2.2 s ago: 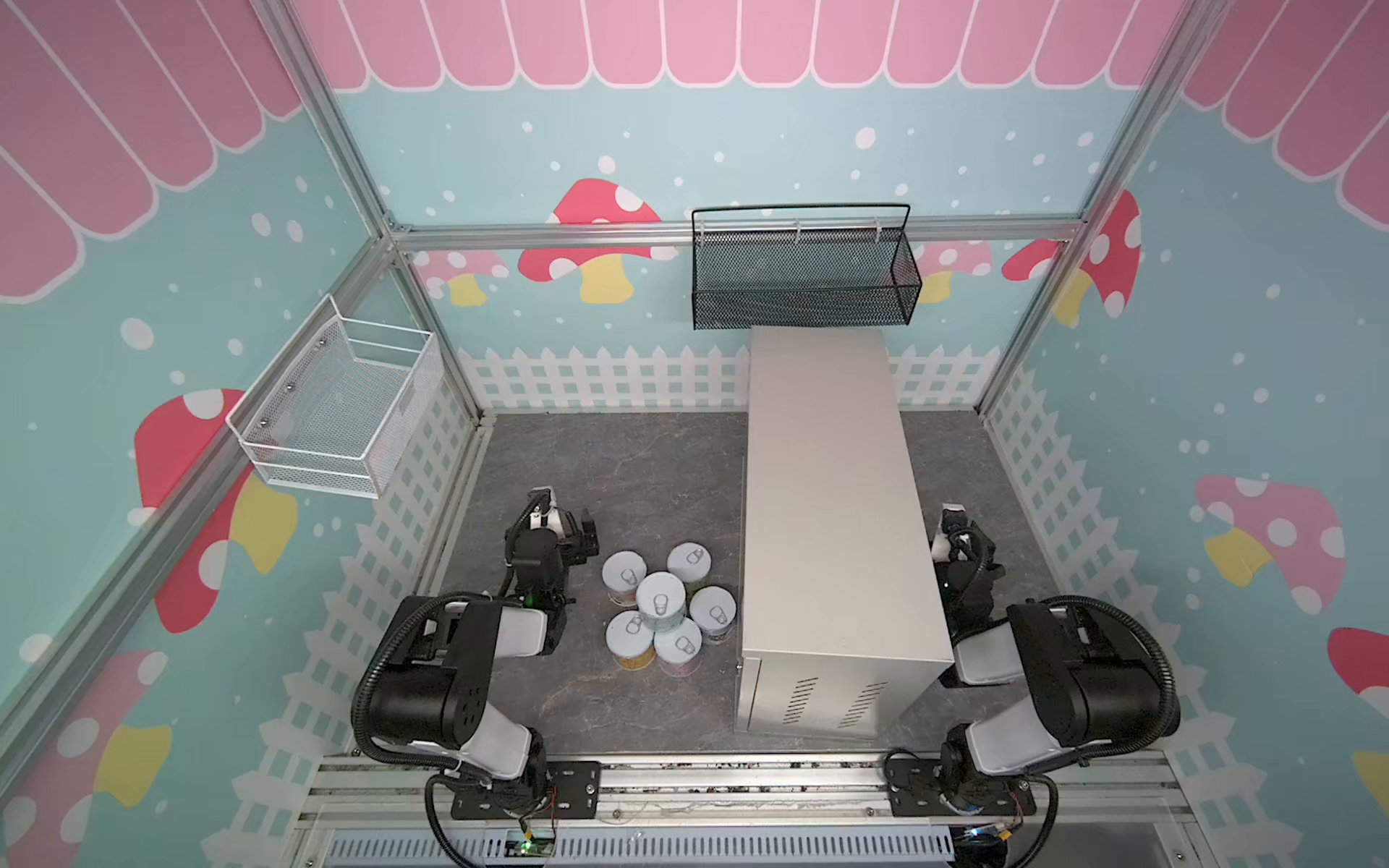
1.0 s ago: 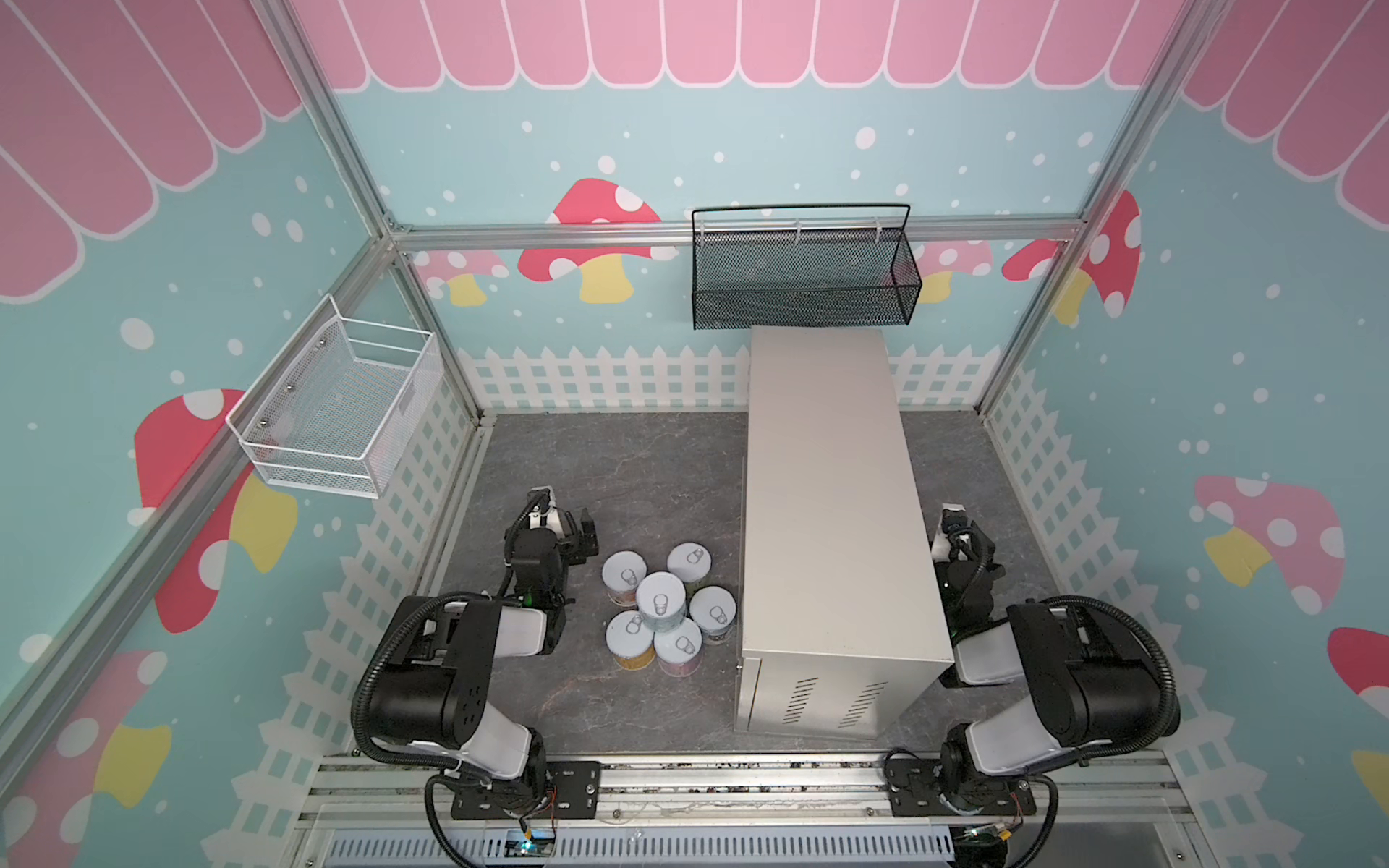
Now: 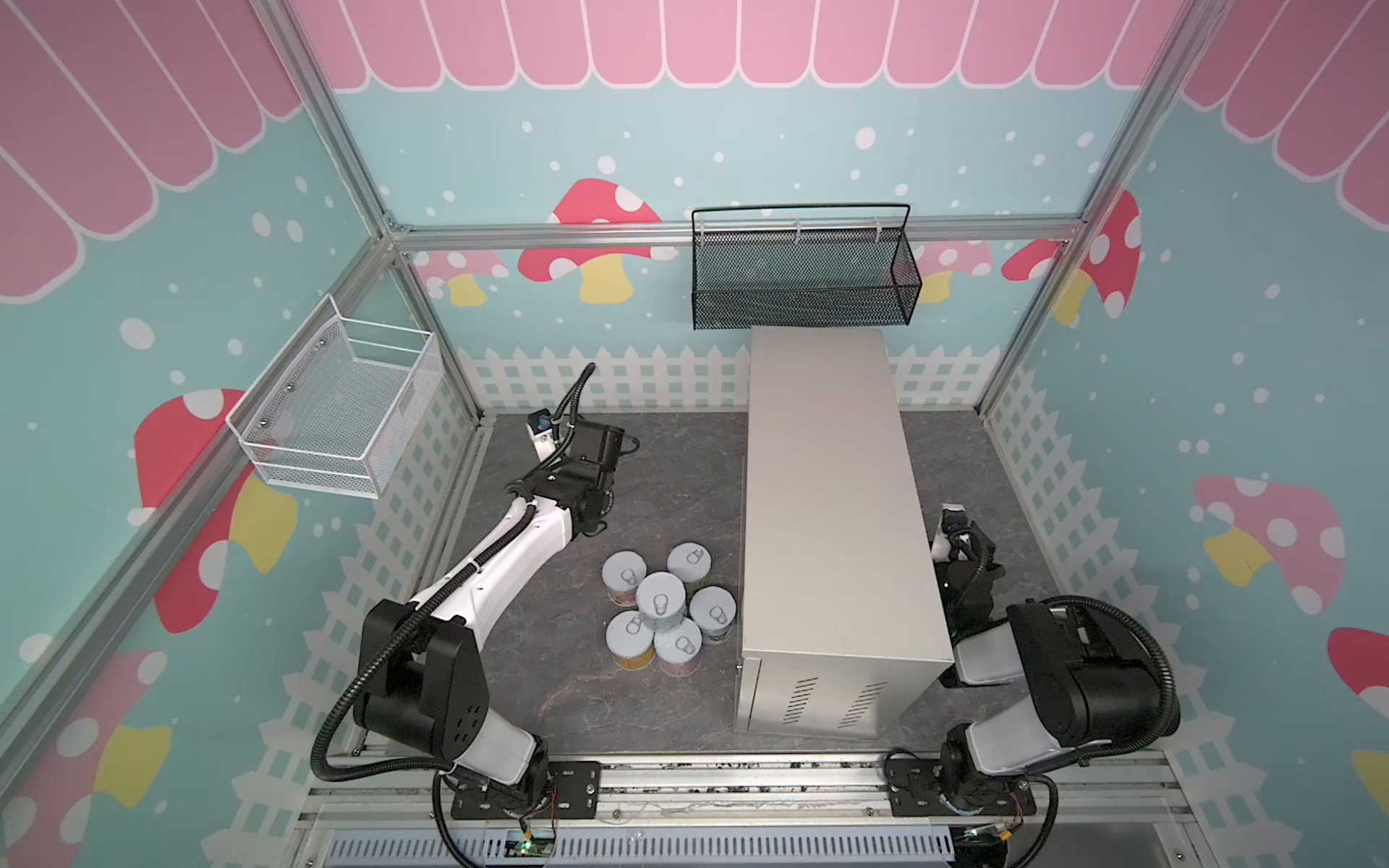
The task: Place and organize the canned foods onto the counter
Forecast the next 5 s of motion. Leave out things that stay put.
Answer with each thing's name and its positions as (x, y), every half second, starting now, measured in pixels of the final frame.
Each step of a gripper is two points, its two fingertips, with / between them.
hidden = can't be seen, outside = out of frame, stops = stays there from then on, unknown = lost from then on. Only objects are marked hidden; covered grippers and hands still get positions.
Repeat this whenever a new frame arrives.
light blue labeled can: (662, 601) (662, 601) (662, 601) (662, 601) (662, 601) (662, 601) (662, 601) (658, 586) (648, 536) (646, 491) (658, 484)
robot's left gripper: (525, 486)/(579, 463) (583, 529)/(642, 515) (625, 578)/(683, 577) (627, 582)/(686, 591) (631, 580)/(690, 592) (632, 587)/(686, 599) (635, 594)/(684, 604) (637, 592)/(679, 602) (616, 531)/(662, 539) (609, 469)/(658, 482) (632, 472)/(674, 491)
robot's right gripper: (911, 518)/(971, 524) (918, 513)/(979, 521) (997, 389)/(1076, 404) (949, 323)/(1029, 303) (841, 463)/(875, 404) (758, 528)/(776, 463) (711, 545)/(736, 477) (719, 541)/(746, 473) (737, 520)/(772, 449) (726, 524)/(753, 446) (681, 535)/(699, 449)

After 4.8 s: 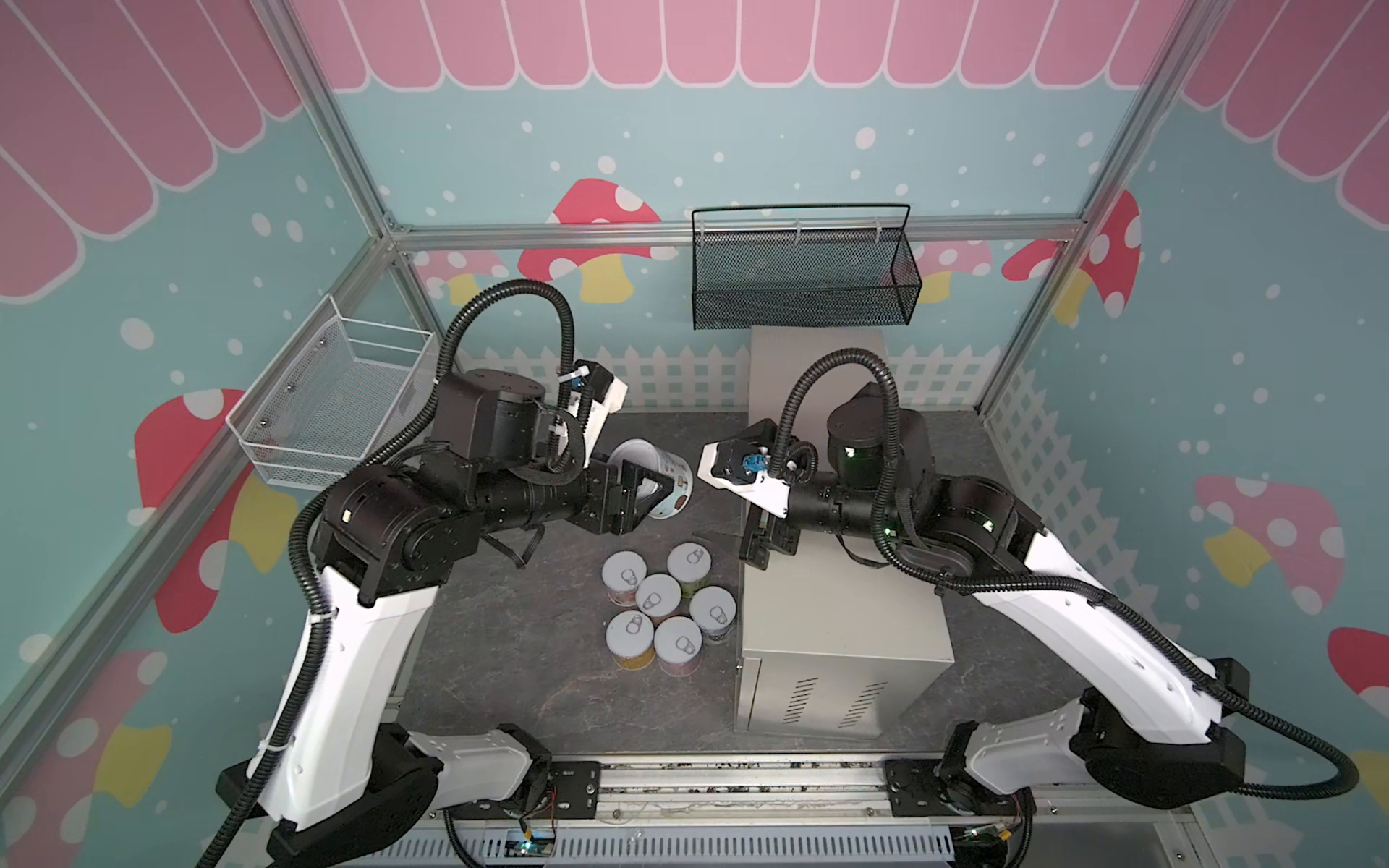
light blue labeled can: (651, 480) (666, 488) (676, 487) (719, 476) (792, 449) (827, 414) (825, 423) (827, 425) (838, 398) (853, 363) (861, 341)
robot's left gripper: (622, 468)/(668, 485) (639, 476)/(679, 496) (642, 477)/(682, 497) (679, 458)/(727, 485) (641, 431)/(693, 446) (622, 457)/(675, 468) (615, 471)/(666, 478) stops
robot's right gripper: (698, 531)/(719, 447) (656, 542)/(672, 459) (655, 522)/(671, 458) (695, 520)/(720, 460) (773, 473)/(814, 435) (805, 434)/(849, 405) (798, 440)/(843, 406) (799, 432)/(848, 396) (810, 403)/(854, 376) (833, 355)/(878, 335) (841, 328)/(886, 312)

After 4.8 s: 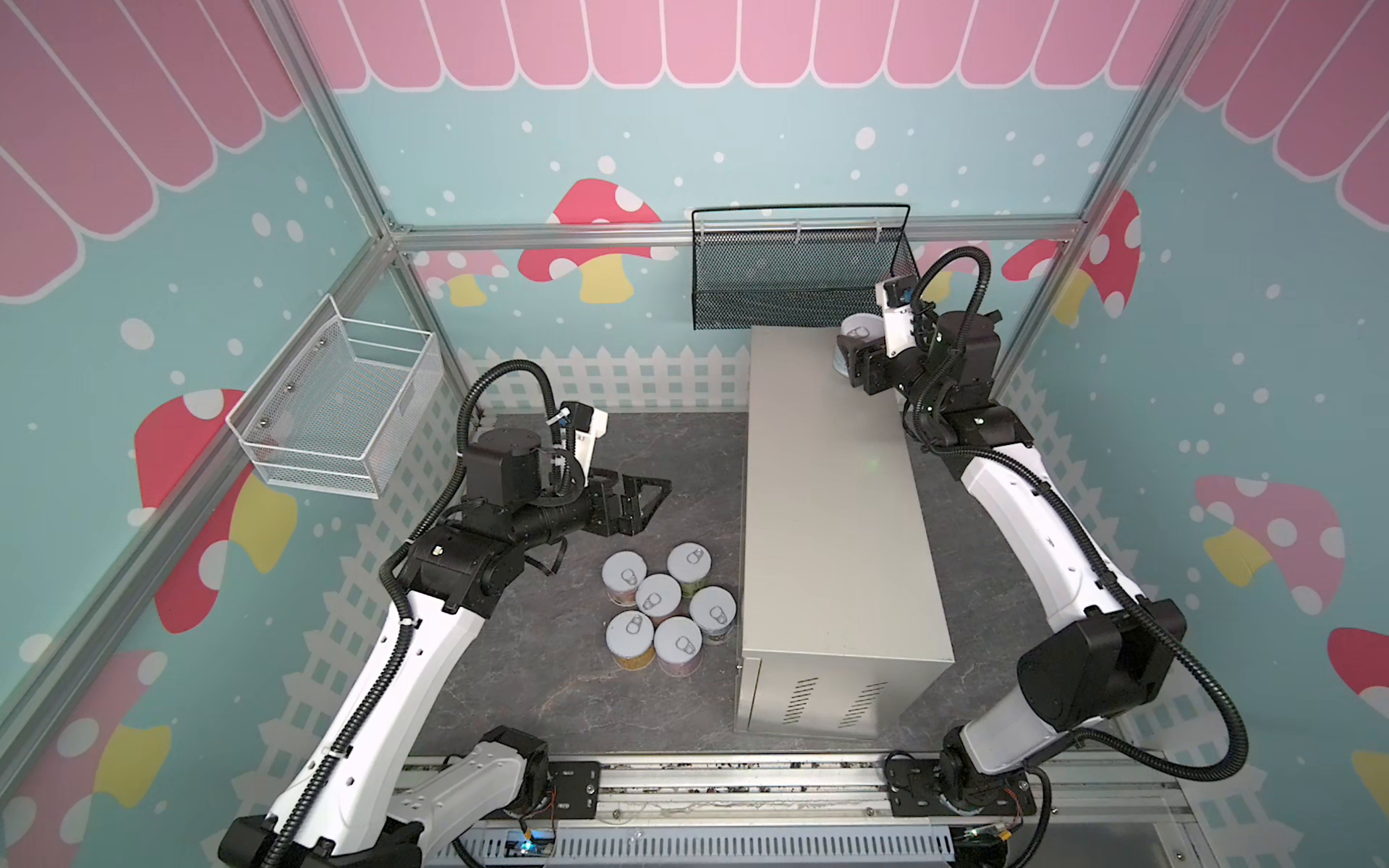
pink labeled can: (625, 577) (625, 577) (625, 577) (625, 577) (625, 577) (625, 577) (625, 577) (621, 576) (617, 574) (611, 551) (611, 503)
robot's left gripper: (619, 476)/(668, 486) (621, 478)/(669, 488) (619, 475)/(667, 483) (606, 498)/(658, 491) (588, 542)/(642, 527) (594, 573)/(648, 562) (596, 584)/(646, 573) (599, 592)/(645, 579) (598, 593)/(637, 580) (593, 557)/(633, 545) (585, 513)/(629, 510)
robot's right gripper: (842, 337)/(887, 321) (841, 327)/(885, 312) (833, 334)/(885, 315) (865, 350)/(931, 330) (864, 446)/(919, 407) (847, 492)/(888, 443) (844, 496)/(884, 444) (841, 498)/(880, 447) (839, 498)/(878, 446) (803, 492)/(835, 436) (720, 492)/(749, 431)

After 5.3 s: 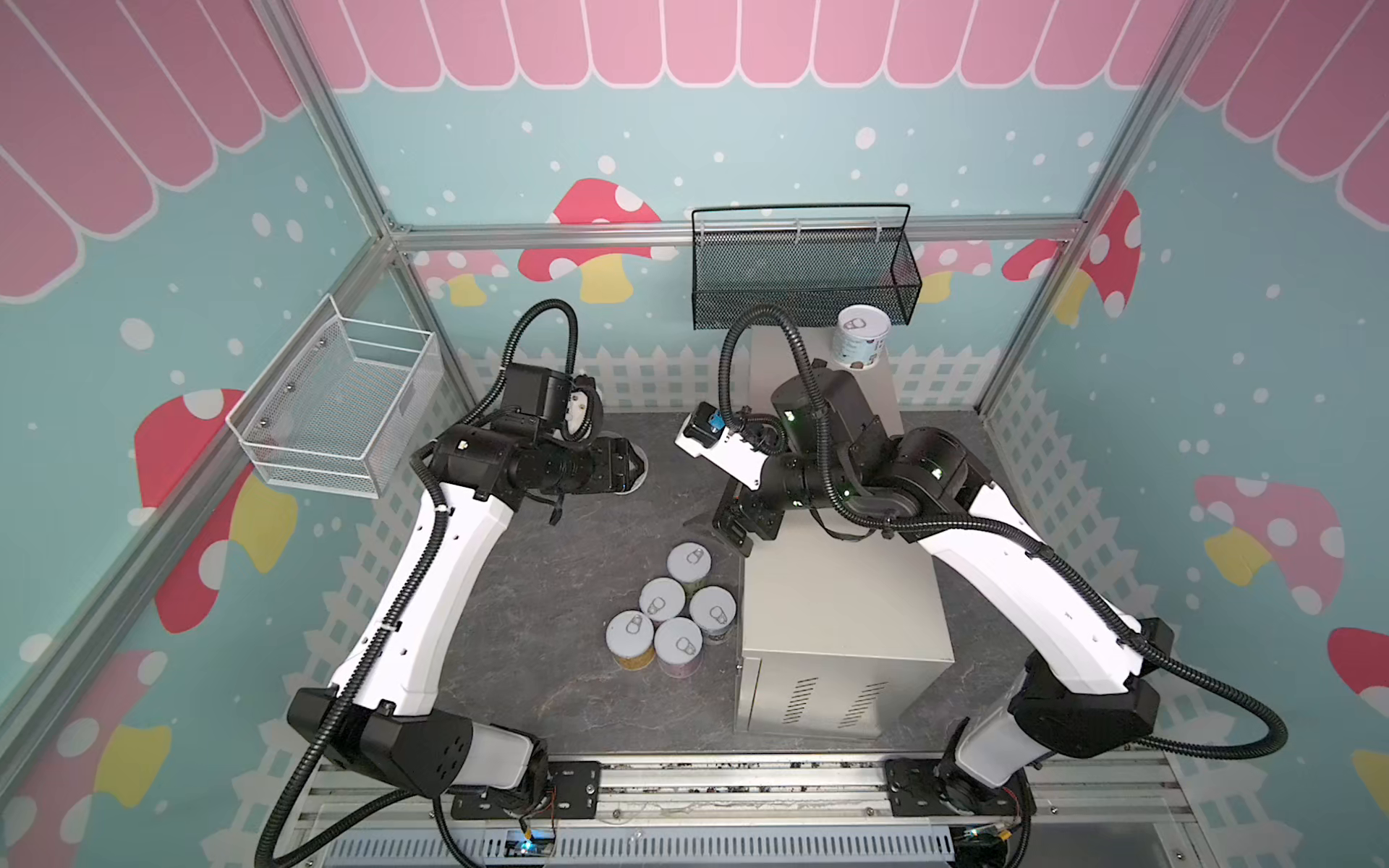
pink labeled can: (616, 464) (660, 464) (673, 482) (688, 490) (711, 490) (766, 489) (816, 481) (824, 457) (814, 443) stops
robot's left gripper: (595, 471)/(639, 468) (638, 470)/(678, 476) (659, 488)/(694, 501) (665, 497)/(699, 516) (688, 499)/(721, 519) (717, 475)/(759, 500) (663, 467)/(711, 486) (648, 486)/(695, 503) (629, 477)/(683, 489) (604, 498)/(659, 504) (611, 509)/(666, 516)
robot's right gripper: (689, 525)/(717, 456) (704, 543)/(736, 468) (682, 538)/(714, 458) (664, 529)/(692, 461) (685, 528)/(714, 467) (747, 521)/(787, 470) (791, 504)/(843, 470) (784, 471)/(838, 446) (766, 452)/(827, 423) (780, 456)/(842, 426) (782, 479)/(841, 449)

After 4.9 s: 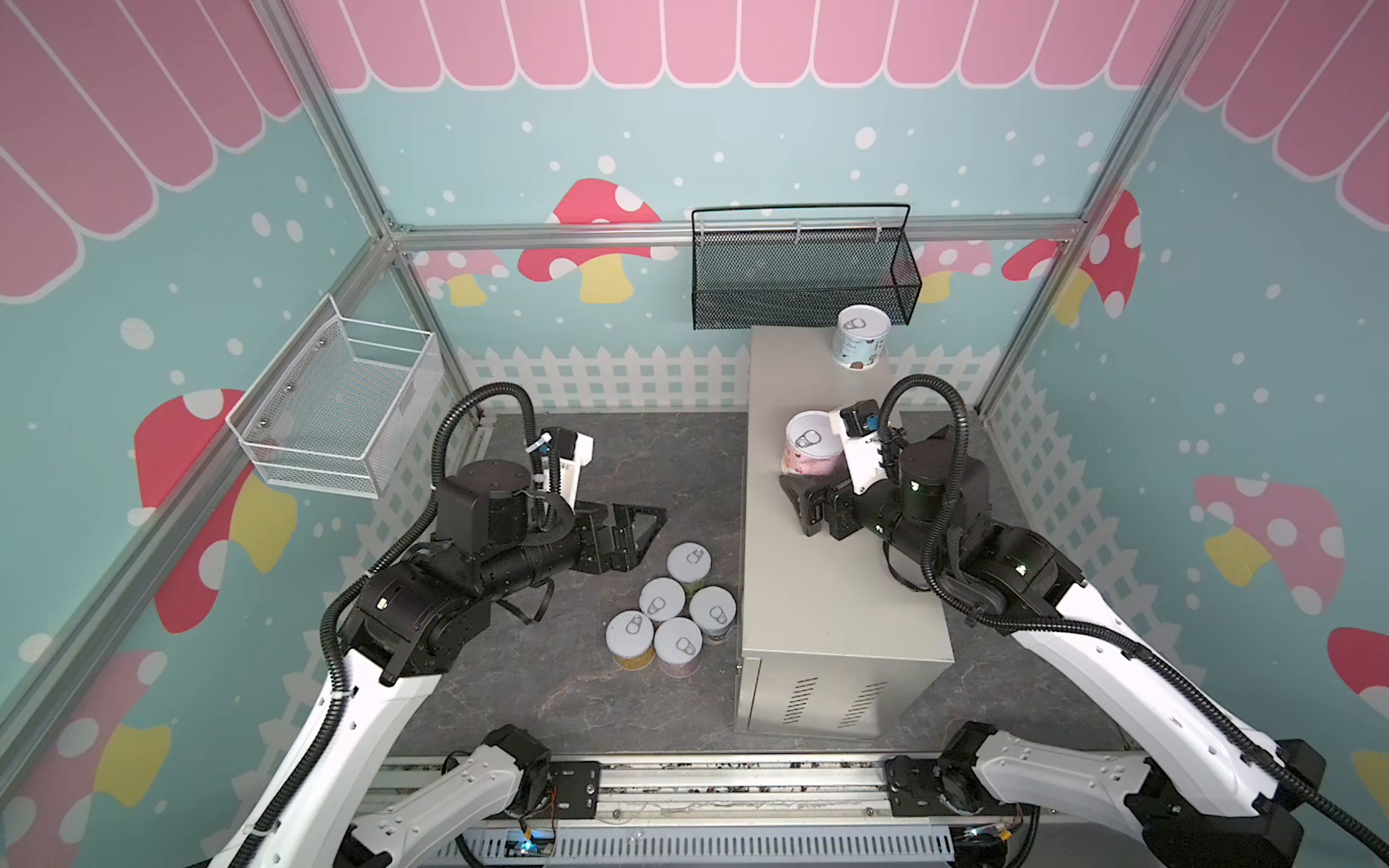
pink labeled can: (814, 443) (809, 436) (802, 399) (795, 362) (792, 345) stops
robot's left gripper: (609, 510)/(664, 515) (616, 512)/(672, 520) (616, 510)/(673, 518) (622, 497)/(680, 505) (621, 495)/(679, 505) (653, 437)/(710, 445) (729, 392)/(775, 403) (753, 368)/(789, 379) (763, 365)/(791, 374) (771, 363)/(796, 370) (775, 361)/(799, 368)
robot's right gripper: (783, 479)/(842, 448) (785, 465)/(831, 446) (788, 410)/(835, 399) (770, 373)/(812, 364) (762, 357)/(813, 350) (796, 415)/(853, 402) (880, 484)/(947, 468) (899, 509)/(966, 490) (900, 514)/(966, 495) stops

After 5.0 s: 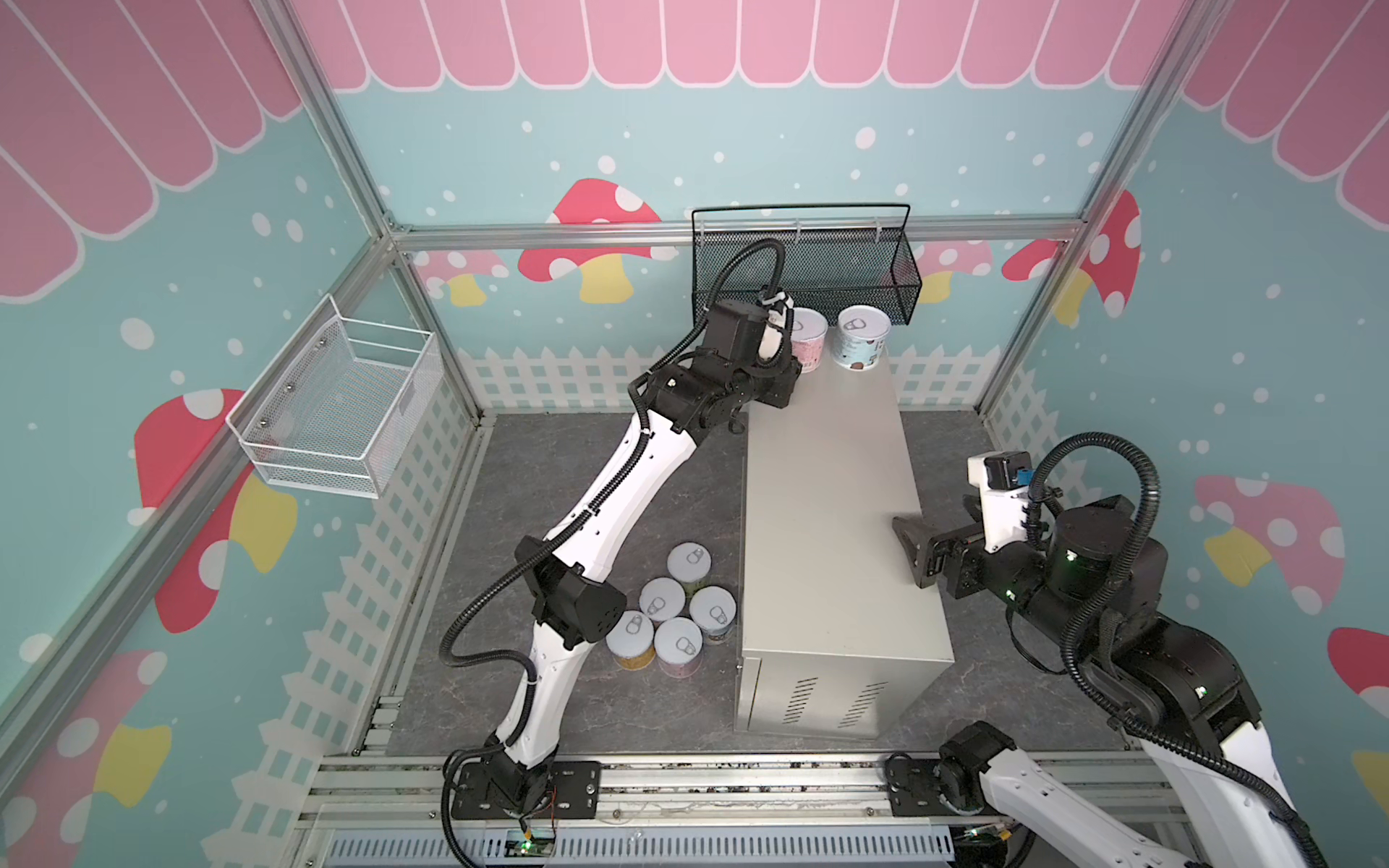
robot's left gripper: (775, 360)/(800, 368) (766, 355)/(812, 369) (718, 383)/(779, 402) (613, 488)/(677, 506) (581, 540)/(645, 553) (580, 555)/(644, 568) (589, 588)/(650, 593) (587, 635)/(643, 625) (594, 634)/(649, 626) (597, 629)/(652, 623) (601, 626)/(656, 618)
robot's right gripper: (895, 520)/(960, 500) (894, 522)/(959, 501) (882, 525)/(945, 502) (868, 521)/(926, 494) (857, 519)/(913, 493) (847, 507)/(903, 481) (847, 507)/(903, 481) (846, 508)/(902, 482) (771, 514)/(815, 463) (695, 604)/(728, 530) (667, 651)/(696, 570)

